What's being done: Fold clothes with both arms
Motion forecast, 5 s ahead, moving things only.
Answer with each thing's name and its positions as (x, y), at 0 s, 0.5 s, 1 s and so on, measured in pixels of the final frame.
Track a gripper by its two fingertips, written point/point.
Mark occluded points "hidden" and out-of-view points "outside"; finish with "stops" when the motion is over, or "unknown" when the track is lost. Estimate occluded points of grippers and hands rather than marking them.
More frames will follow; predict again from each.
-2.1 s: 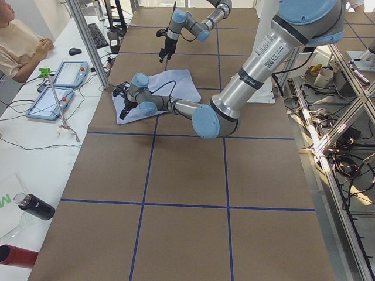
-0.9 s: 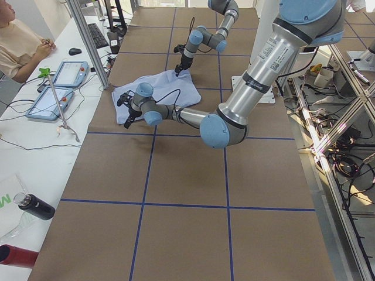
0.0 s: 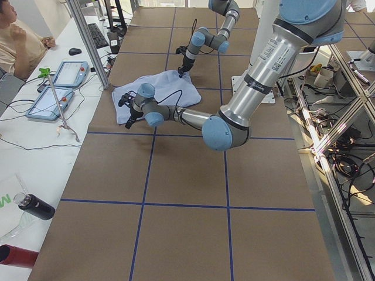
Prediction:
light blue shirt: (157, 95) (157, 95) (157, 95) (158, 94) (158, 94) (159, 94) (161, 93) (164, 92) (172, 91) (180, 90) (185, 89)
robot's left gripper: (128, 128)/(135, 118) (132, 123)/(139, 113) (172, 111)/(175, 98) (200, 107)/(199, 94) (203, 104)/(202, 95) (202, 104)/(201, 96) (201, 101)/(200, 99) (202, 92)/(202, 92) (213, 75)/(213, 75) (215, 69)/(215, 69) (192, 78)/(192, 77)
robot's right gripper: (180, 78)/(183, 76) (182, 75)/(182, 75) (184, 72)/(184, 72) (184, 72)/(184, 72) (183, 72)/(184, 72) (184, 72)/(184, 72) (184, 72)/(184, 72) (191, 71)/(191, 71) (212, 59)/(212, 59) (210, 51)/(210, 51) (194, 58)/(194, 58)

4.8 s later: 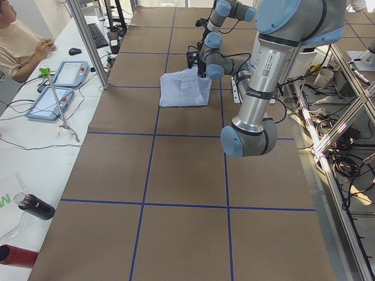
light blue shirt: (186, 89) (183, 89) (180, 89) (177, 87) stops
robot's left gripper: (199, 75)/(199, 75) (180, 82)/(180, 82) (169, 88)/(169, 88) (163, 94)/(163, 93) (160, 99)/(160, 97) (153, 104)/(158, 94) (148, 114)/(157, 104) (142, 127)/(154, 117) (144, 145)/(154, 131) (154, 182)/(164, 165) (170, 199)/(177, 180)
robot's right gripper: (199, 55)/(199, 55) (183, 62)/(184, 62) (173, 64)/(173, 64) (164, 69)/(165, 69) (160, 71)/(166, 68) (156, 61)/(163, 55) (166, 35)/(170, 29) (180, 13)/(180, 7) (195, 2)/outside (199, 2)/outside (199, 2)/outside

